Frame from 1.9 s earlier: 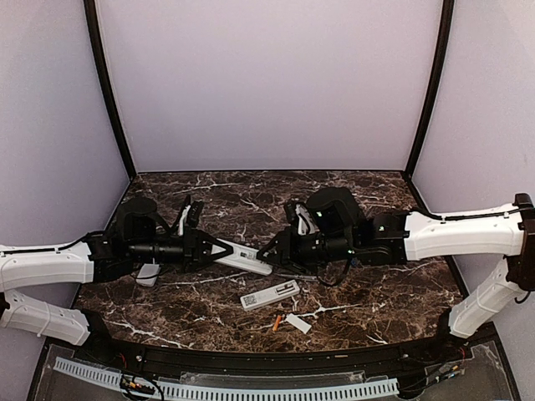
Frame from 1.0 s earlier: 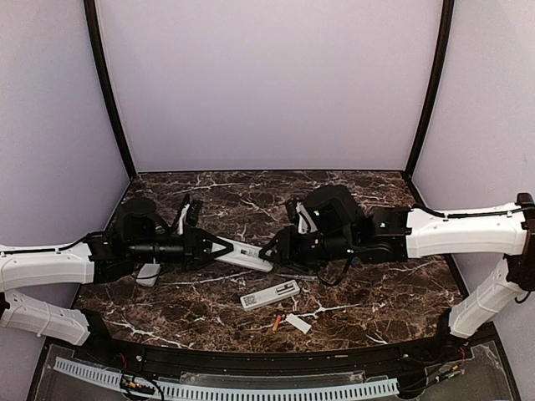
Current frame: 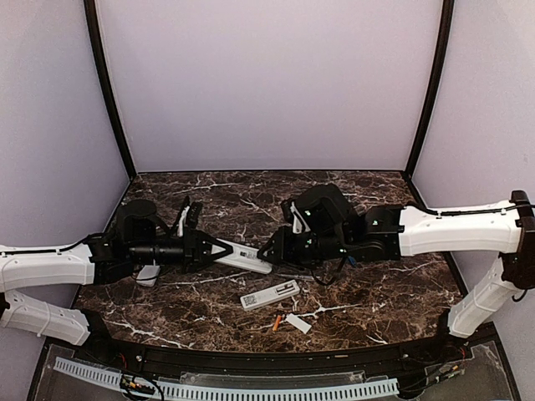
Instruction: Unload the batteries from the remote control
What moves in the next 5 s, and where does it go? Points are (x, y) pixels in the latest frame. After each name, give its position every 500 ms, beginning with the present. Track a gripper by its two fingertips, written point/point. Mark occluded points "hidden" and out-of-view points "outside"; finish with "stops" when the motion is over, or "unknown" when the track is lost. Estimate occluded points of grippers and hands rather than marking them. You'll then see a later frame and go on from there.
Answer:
white remote with red and purple batteries: (239, 256) (238, 258) (237, 260) (236, 261) (236, 262) (236, 261) (235, 263) (235, 265) (234, 267) (228, 257) (222, 248)
white battery cover with label: (253, 257) (252, 260) (252, 261) (252, 263) (252, 264) (252, 263) (251, 265) (251, 267) (249, 269) (242, 260) (235, 252)
robot's left gripper: (229, 254)/(232, 250) (228, 256)/(231, 252) (228, 258)/(231, 254) (227, 259)/(230, 255) (227, 260)/(230, 257) (227, 259)/(230, 255) (227, 262)/(230, 258) (227, 264)/(230, 260) (226, 267)/(229, 263) (217, 263)/(220, 260) (212, 243)/(213, 241)
robot's right gripper: (259, 255)/(267, 258) (257, 258)/(266, 261) (252, 259)/(260, 263) (258, 262)/(269, 266) (257, 257)/(270, 261) (256, 260)/(267, 263) (255, 263)/(264, 265) (254, 267)/(262, 269) (247, 267)/(255, 270) (259, 255)/(270, 259) (306, 259)/(323, 258)

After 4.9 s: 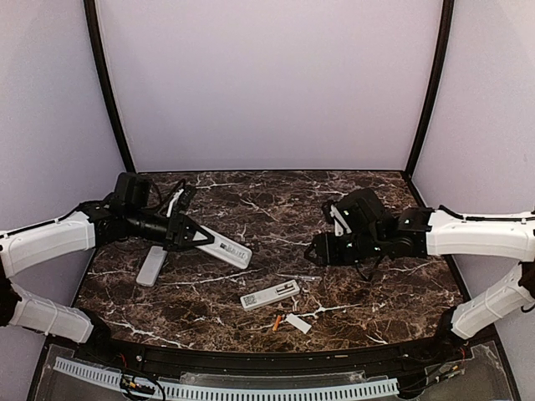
white remote with red and purple batteries: (222, 247) (222, 254) (222, 260) stops
white battery cover with label: (235, 251) (234, 259) (234, 266) (234, 267) (235, 267) (233, 267) stops
thin clear screwdriver: (299, 277) (299, 277) (299, 277) (301, 277) (304, 277) (309, 270) (295, 272) (270, 285) (264, 289) (262, 293) (262, 295)
robot's left gripper: (211, 243)/(213, 240) (212, 249)/(212, 248) stops
robot's right gripper: (305, 256)/(322, 255) (305, 281)/(318, 274) (304, 280)/(316, 271) (308, 279)/(315, 274) (305, 282)/(311, 278) (315, 282)/(318, 280) (303, 278)/(305, 276) (276, 297)/(279, 296) (268, 298)/(271, 297) (267, 302)/(270, 300) (267, 305)/(270, 304)

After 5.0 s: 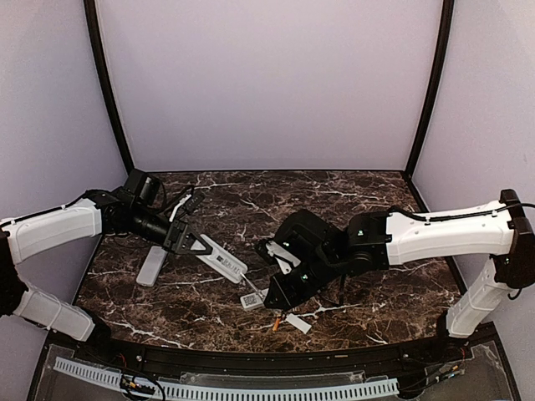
white remote with red and purple batteries: (220, 258) (220, 258) (220, 258) (221, 258) (221, 258) (219, 261) (212, 258) (212, 265) (211, 279) (214, 292) (227, 296)
white battery cover with label: (231, 264) (231, 264) (231, 264) (232, 264) (232, 265) (241, 283) (286, 384) (292, 397) stops
thin clear screwdriver: (262, 295) (261, 295) (260, 294) (260, 293) (262, 295) (253, 290) (256, 285) (269, 284) (279, 284) stops
robot's left gripper: (209, 251)/(211, 251) (209, 251)/(210, 251) (209, 251)/(211, 251) (210, 251)/(211, 250) (211, 251)/(212, 251) (209, 254)/(211, 253) (202, 252)/(206, 253) (203, 250)/(206, 250) (200, 270)/(204, 268) (205, 284)/(209, 281) (220, 285)/(225, 282)
robot's right gripper: (267, 305)/(270, 304) (265, 306)/(268, 305) (264, 306)/(267, 304) (266, 302)/(269, 301) (266, 305)/(268, 303) (256, 296)/(258, 295) (259, 293)/(261, 292) (273, 291)/(276, 290) (285, 295)/(288, 294) (284, 297)/(287, 296) (284, 299)/(286, 298)

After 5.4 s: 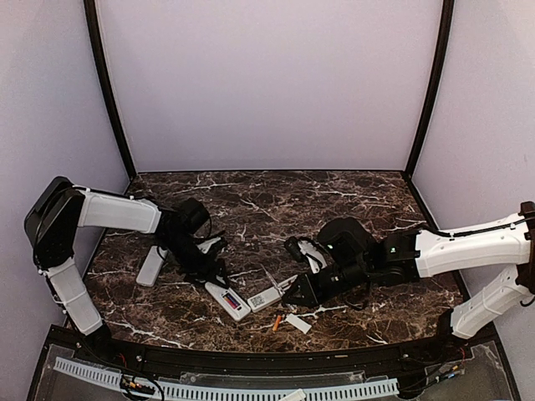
thin clear screwdriver: (280, 289) (278, 287) (272, 287) (266, 287) (260, 287) (258, 268) (252, 244) (249, 236) (250, 236) (251, 236) (264, 239)
robot's left gripper: (210, 287)/(228, 286) (191, 237)/(214, 235) (223, 267)/(235, 255) (237, 267)/(244, 258) (244, 272)/(246, 269) (239, 257)/(240, 255) (229, 229)/(229, 227) (226, 224)/(225, 223) (227, 226)/(226, 224) (227, 244)/(227, 226) (199, 285)/(220, 268)
robot's right gripper: (284, 299)/(286, 299) (284, 298)/(286, 297) (267, 287)/(269, 286) (262, 291)/(264, 289) (261, 292)/(263, 290) (257, 283)/(280, 271) (257, 235)/(273, 239) (247, 234)/(257, 235) (245, 238)/(251, 238) (249, 239)/(251, 239) (272, 243)/(275, 243)

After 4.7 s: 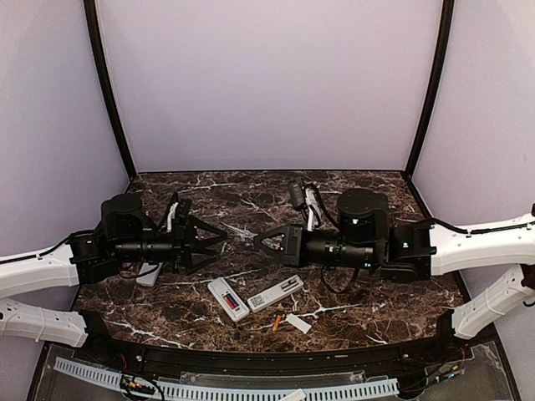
white remote with red and purple batteries: (228, 299) (228, 299) (228, 299) (229, 299) (229, 298) (229, 298) (227, 301) (222, 306) (223, 312) (225, 317) (227, 320)
thin clear screwdriver: (251, 236) (270, 241) (272, 242) (273, 244) (273, 245) (272, 246) (272, 248) (273, 252) (278, 260) (283, 269) (277, 285)
robot's left gripper: (219, 255)/(226, 235) (198, 292)/(221, 277) (203, 299)/(227, 287) (215, 291)/(238, 283) (217, 286)/(238, 283) (218, 287)/(238, 286) (217, 287)/(239, 288) (216, 294)/(234, 294) (216, 308)/(235, 308) (215, 308)/(244, 305) (208, 304)/(233, 300)
robot's right gripper: (255, 240)/(258, 240) (272, 243)/(275, 243) (274, 246)/(276, 246) (275, 247)/(278, 247) (275, 247)/(278, 247) (274, 249)/(277, 249) (274, 249)/(277, 249) (276, 254)/(279, 254) (275, 260)/(278, 260) (280, 264)/(283, 264) (284, 289)/(287, 288)

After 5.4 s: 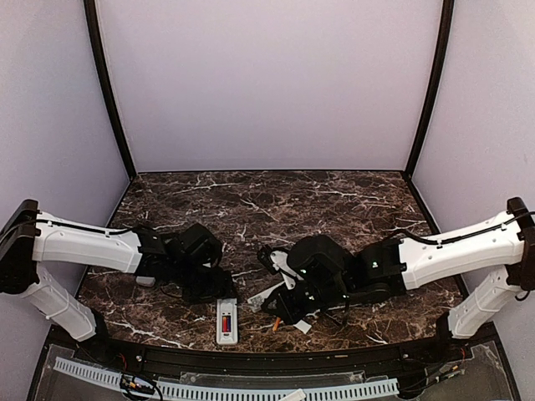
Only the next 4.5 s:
white remote with red and purple batteries: (227, 320) (227, 320) (227, 320) (227, 320) (227, 320) (227, 320) (227, 320) (227, 320) (227, 320) (215, 328)
thin clear screwdriver: (261, 306) (256, 312) (252, 314) (252, 314) (252, 315) (251, 313) (252, 310) (253, 311) (253, 311) (242, 312)
robot's left gripper: (213, 300)/(237, 295) (219, 304)/(238, 302) (221, 302)/(238, 301) stops
robot's right gripper: (263, 308)/(266, 306) (257, 313)/(259, 311) (253, 314)/(255, 312) (250, 314)/(253, 313) (250, 315)/(252, 313) (250, 314)/(252, 313) (253, 310)/(255, 309) (252, 314)/(254, 312) (253, 314)/(255, 314) (245, 315)/(247, 315)

